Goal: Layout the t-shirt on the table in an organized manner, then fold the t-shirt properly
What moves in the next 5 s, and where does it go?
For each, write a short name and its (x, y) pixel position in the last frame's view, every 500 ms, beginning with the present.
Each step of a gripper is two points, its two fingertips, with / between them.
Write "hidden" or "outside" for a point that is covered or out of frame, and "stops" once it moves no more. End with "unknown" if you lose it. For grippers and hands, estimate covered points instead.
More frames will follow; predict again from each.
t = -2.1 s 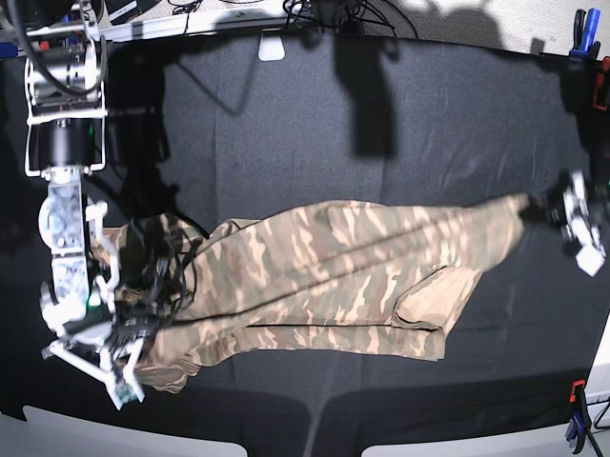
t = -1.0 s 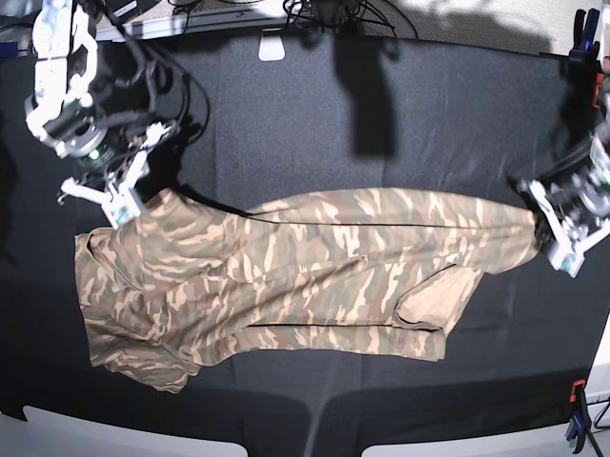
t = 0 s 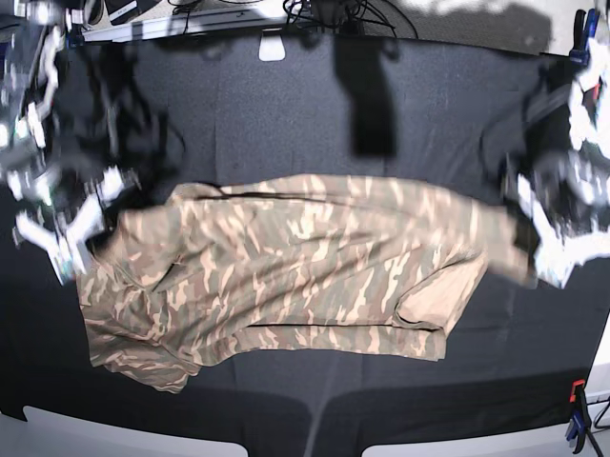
camouflage t-shirt: (282, 272) (291, 316) (301, 362) (302, 377) (302, 384) (289, 382) (266, 364) (257, 353) (254, 343) (254, 335) (254, 335)
robot's left gripper: (536, 272)/(536, 272) (545, 346)/(545, 346) (534, 454)/(534, 454) outside outside outside outside (462, 346)/(461, 346) (446, 326)/(435, 320) (425, 324)/(415, 313) (412, 326)/(407, 313)
robot's right gripper: (112, 248)/(111, 249) (154, 365)/(154, 365) outside outside outside outside outside (144, 443)/(143, 443) (84, 320)/(83, 320) (72, 296)/(71, 296) (72, 296)/(71, 296)

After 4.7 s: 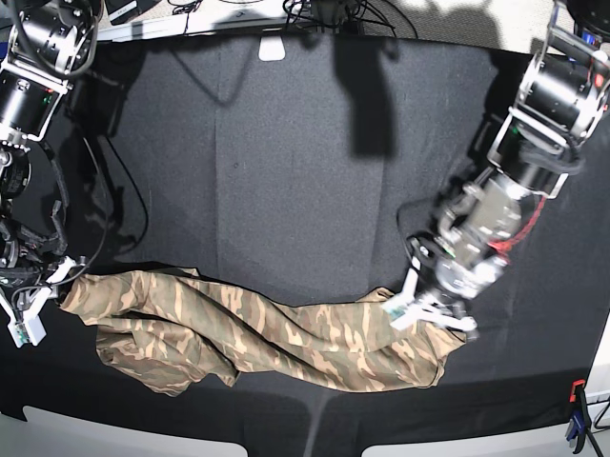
robot's left gripper: (422, 316)/(415, 304) (414, 323)/(409, 311) (413, 317)/(410, 305) (427, 365)/(427, 365) (442, 316)/(436, 302) (407, 313)/(406, 299) (403, 310)/(403, 295) (400, 315)/(400, 299) (401, 311)/(402, 295) (420, 306)/(420, 306) (441, 363)/(440, 363)

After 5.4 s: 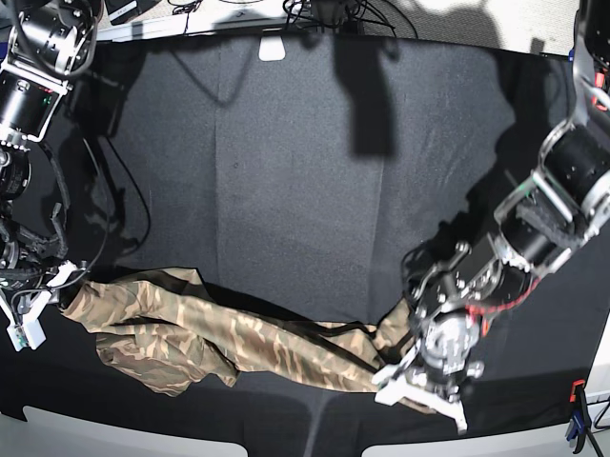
camouflage t-shirt: (246, 339) (240, 337) (274, 307) (291, 270) (286, 253) (285, 252) (284, 251) (284, 252) (287, 249) (294, 241) (297, 226)
robot's left gripper: (443, 409)/(443, 408) (473, 370)/(473, 369) (462, 271)/(462, 270) (537, 215)/(536, 214) (504, 158)/(504, 158) (485, 186)/(478, 173) (462, 170)/(460, 157) (468, 181)/(465, 169) (475, 187)/(475, 187) (497, 143)/(497, 143) (489, 86)/(489, 86)
robot's right gripper: (75, 302)/(75, 303) (78, 275)/(78, 275) (105, 212)/(105, 212) (73, 136)/(72, 137) (85, 90)/(84, 90) (85, 89)/(84, 90) (87, 92)/(87, 93) (87, 92)/(87, 93) (88, 93)/(87, 93) (103, 92)/(103, 93) (118, 52)/(118, 53)

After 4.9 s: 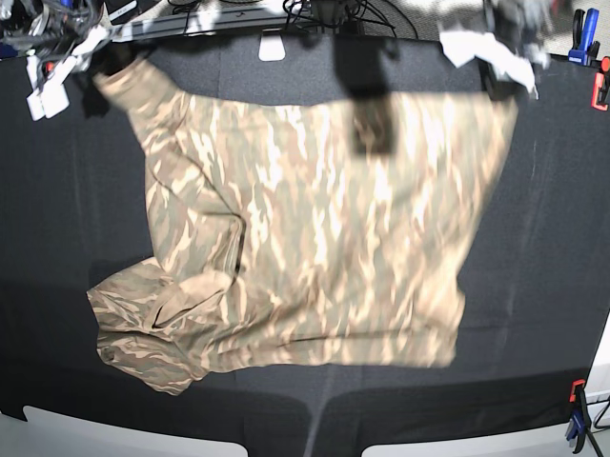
camouflage t-shirt: (299, 228) (294, 222) (294, 221) (293, 220) (292, 219) (292, 219) (292, 219) (292, 219) (292, 219) (290, 219) (283, 220)
robot's left gripper: (494, 101)/(494, 100) (501, 117)/(501, 117) (499, 115)/(499, 115) (503, 122)/(499, 114) stops
robot's right gripper: (117, 69)/(116, 69) (98, 71)/(98, 71) (109, 78)/(82, 85) (110, 122)/(86, 134) (120, 232)/(93, 240) (248, 294)/(220, 294) (246, 240)/(220, 238) (241, 268)/(216, 266) (237, 248)/(235, 248) (178, 218)/(176, 218) (63, 227)/(61, 227)

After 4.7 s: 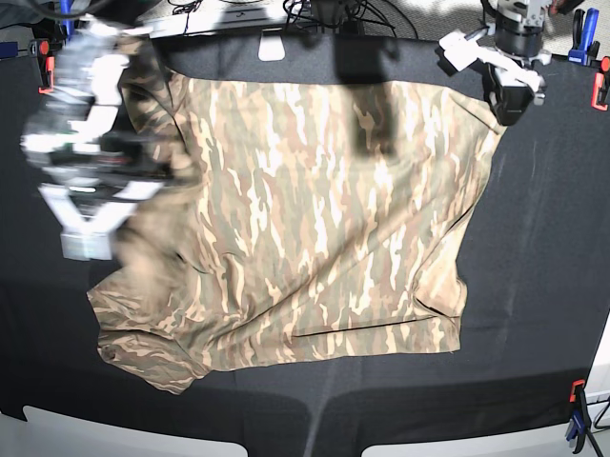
camouflage t-shirt: (288, 219) (278, 220) (270, 222) stops
robot's left gripper: (503, 123)/(498, 115) (503, 123)/(499, 115) (503, 123)/(499, 115) (493, 121)/(489, 113) (494, 121)/(489, 113) (484, 121)/(480, 113) (470, 120)/(465, 112) stops
robot's right gripper: (119, 223)/(118, 223) (47, 229)/(46, 229) (22, 246)/(21, 246) (45, 253)/(44, 254) (8, 244)/outside (81, 238)/(65, 245) (146, 159)/(127, 178) (129, 9)/(116, 31) (123, 8)/(115, 33) (131, 26)/(122, 51) (134, 26)/(126, 47)

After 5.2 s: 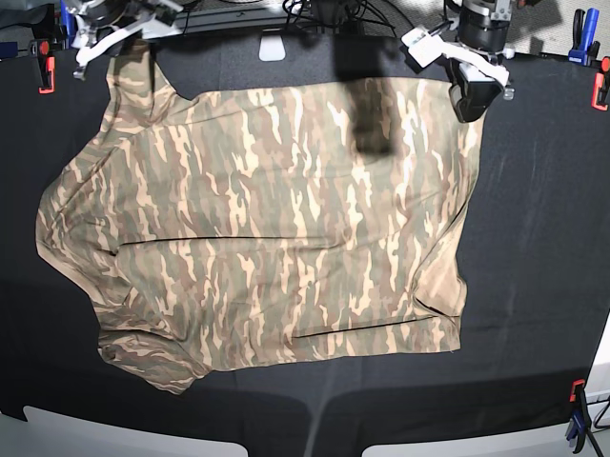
camouflage t-shirt: (267, 223) (267, 223) (267, 223) (267, 223) (267, 225) (263, 235) (261, 251) (266, 270) (268, 278) stops
robot's left gripper: (466, 120)/(461, 112) (459, 117)/(459, 117) (457, 78)/(457, 77) (458, 104)/(453, 93) (456, 120)/(456, 120) (458, 170)/(458, 170) (437, 214)/(437, 214) (480, 251)/(479, 251) (492, 221)/(492, 221) (484, 231)/(484, 231) (520, 236)/(513, 229)
robot's right gripper: (135, 31)/(127, 50) (130, 45)/(130, 45) (130, 45)/(130, 45) (130, 45)/(130, 45) (123, 93)/(123, 93) (119, 165)/(119, 165) (144, 248)/(143, 249) (149, 323)/(149, 323) (198, 354)/(197, 354) (196, 344)/(196, 344) (194, 354)/(167, 364)

